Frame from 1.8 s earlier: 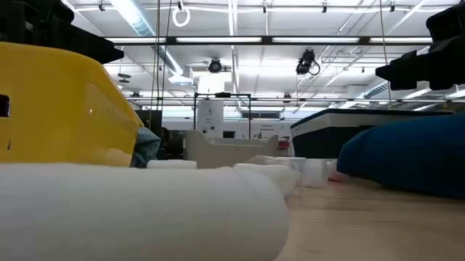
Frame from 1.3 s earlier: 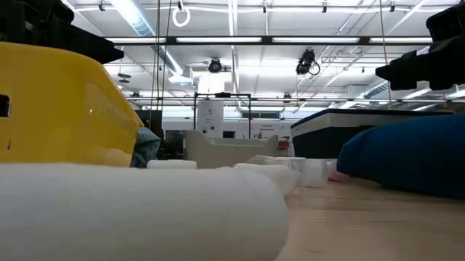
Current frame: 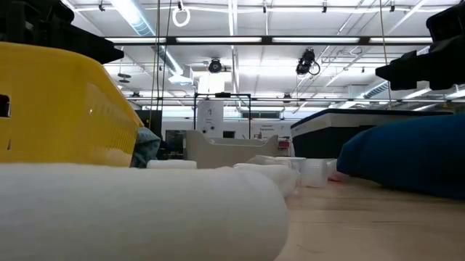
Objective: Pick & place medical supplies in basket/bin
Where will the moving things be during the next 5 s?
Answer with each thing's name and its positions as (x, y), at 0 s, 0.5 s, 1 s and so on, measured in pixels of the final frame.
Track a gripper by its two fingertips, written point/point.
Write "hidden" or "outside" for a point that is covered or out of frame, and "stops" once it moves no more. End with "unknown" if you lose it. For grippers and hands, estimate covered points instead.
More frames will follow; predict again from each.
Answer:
blue fabric pouch: (411, 155) (411, 155) (411, 155) (411, 155) (411, 155) (411, 155) (411, 155) (411, 155) (413, 155) (424, 157) (435, 159)
robot's left gripper: (124, 55)/(114, 47) (124, 55)/(114, 47) (124, 56)/(114, 46) (123, 57)/(114, 43) (126, 63)/(119, 49) (130, 84)/(121, 68) (136, 83)/(131, 73) (136, 94)/(131, 85) (136, 99)/(131, 90) (138, 90)/(132, 81) (138, 91)/(132, 81)
robot's right gripper: (391, 69)/(376, 73) (391, 69)/(376, 73) (389, 58)/(376, 69) (388, 53)/(375, 65) (379, 80)/(369, 91) (358, 81)/(350, 95) (312, 107)/(311, 113) (316, 139)/(316, 138) (325, 145)/(329, 146) (333, 145)/(337, 146) (377, 169)/(375, 166)

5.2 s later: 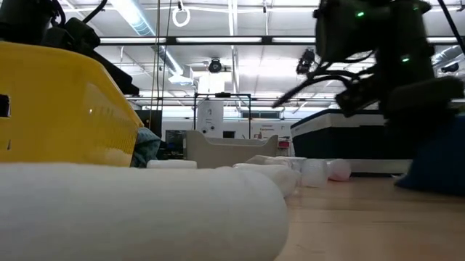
gauze roll in red-printed wrapper: (336, 170) (336, 170) (335, 170) (331, 170) (325, 171) (290, 140) (259, 114) (245, 104) (232, 94) (221, 125) (229, 148)
robot's left gripper: (138, 90)/(131, 80) (139, 86)/(131, 75) (139, 85)/(131, 74) (139, 85)/(131, 74) (139, 87)/(131, 76) (139, 88)/(131, 78) (139, 86)/(132, 76) (142, 70)/(135, 58) (143, 69)/(138, 57) (144, 76)/(138, 65) (144, 82)/(139, 72)
robot's right gripper: (435, 177)/(428, 170) (377, 169)/(377, 165) (324, 162)/(333, 159) (314, 163)/(323, 162) (317, 185)/(321, 181) (315, 177)/(315, 175) (240, 108)/(243, 108) (220, 72)/(224, 76) (225, 99)/(229, 102) (216, 131)/(220, 132) (229, 156)/(233, 156)

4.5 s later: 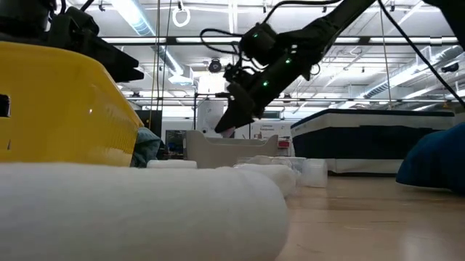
gauze roll in red-printed wrapper: (221, 125) (229, 148) hidden hidden hidden hidden hidden hidden hidden hidden hidden
wrapped white gauze roll: (254, 165) (254, 165) (254, 165) (254, 165) (254, 165) (254, 165) (254, 165) (254, 165) (253, 166) (203, 138) (153, 87)
robot's left gripper: (144, 76)/(138, 65) (144, 82)/(139, 72) (144, 82)/(139, 73) (144, 84)/(139, 74) (143, 84)/(138, 75) (143, 84)/(138, 75) (143, 88)/(137, 79) stops
robot's right gripper: (216, 131)/(220, 132) (229, 156)/(233, 156) (231, 158)/(235, 158) (225, 151)/(230, 147) (228, 133)/(229, 129) (261, 151)/(260, 146) (251, 154)/(252, 151) (249, 171)/(250, 166) (249, 173)/(248, 170) (200, 143)/(199, 144) (144, 79)/(146, 84)

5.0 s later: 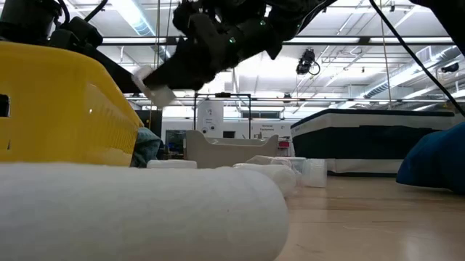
wrapped white gauze roll: (153, 87) (143, 52) (201, 120) (234, 148) hidden hidden hidden hidden hidden hidden hidden
robot's left gripper: (142, 89)/(137, 80) (140, 97)/(134, 89) stops
robot's right gripper: (144, 79)/(146, 84) (136, 46)/(140, 51) (193, 121)/(198, 120) (230, 152)/(233, 150) (233, 156)/(237, 153) (234, 125)/(233, 123) (280, 121)/(272, 124) (310, 161)/(304, 160) (312, 152)/(307, 161) (293, 141)/(295, 155) (289, 152)/(298, 163)

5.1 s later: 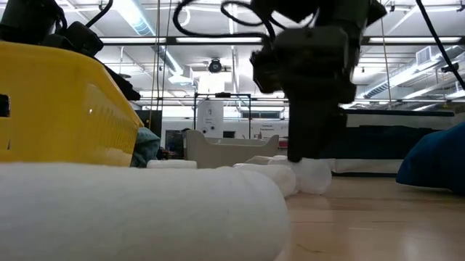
wrapped white gauze roll: (307, 175) (308, 173) (283, 160) (209, 102) (188, 86) (220, 124) (238, 145) hidden hidden hidden hidden
robot's left gripper: (139, 97)/(131, 88) (139, 97)/(131, 88) (139, 96)/(132, 88) (139, 96)/(132, 88) (139, 97)/(133, 88) (140, 97)/(133, 89) (139, 98)/(133, 90) (139, 99)/(133, 92) (141, 94)/(135, 85) (148, 75)/(142, 63) (157, 78)/(147, 66)
robot's right gripper: (293, 162)/(303, 172) (291, 185)/(296, 187) (282, 182)/(282, 179) (200, 118)/(203, 118) (180, 89)/(183, 89) (214, 129)/(218, 128) (237, 152)/(240, 150) (228, 144)/(232, 142) (196, 98)/(200, 100) (175, 3)/(176, 11) outside

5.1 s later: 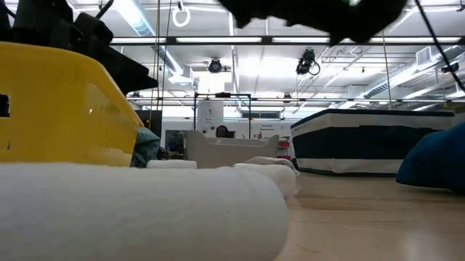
white gauze roll: (172, 167) (172, 167) (172, 167) (172, 167) (173, 167) (181, 159) (204, 125) (220, 84) (232, 51) (236, 51) (251, 54)
robot's left gripper: (159, 82)/(149, 71) (174, 85)/(167, 74) (174, 127)/(173, 123) (166, 162)/(165, 161) (167, 171)/(167, 173) (172, 168)/(172, 168) (212, 115)/(212, 113) (234, 62)/(234, 60) (234, 57)/(234, 55) (235, 58)/(235, 56) (263, 62)/(263, 60)
robot's right gripper: outside (318, 26)/(308, 40) (340, 43)/(330, 55) (340, 43)/(330, 55) (338, 46)/(329, 57) (338, 46)/(329, 58) (338, 46)/(329, 58) (306, 51)/(304, 61) (273, 44)/(275, 54) (271, 54)/(275, 69) (269, 36)/(271, 55)

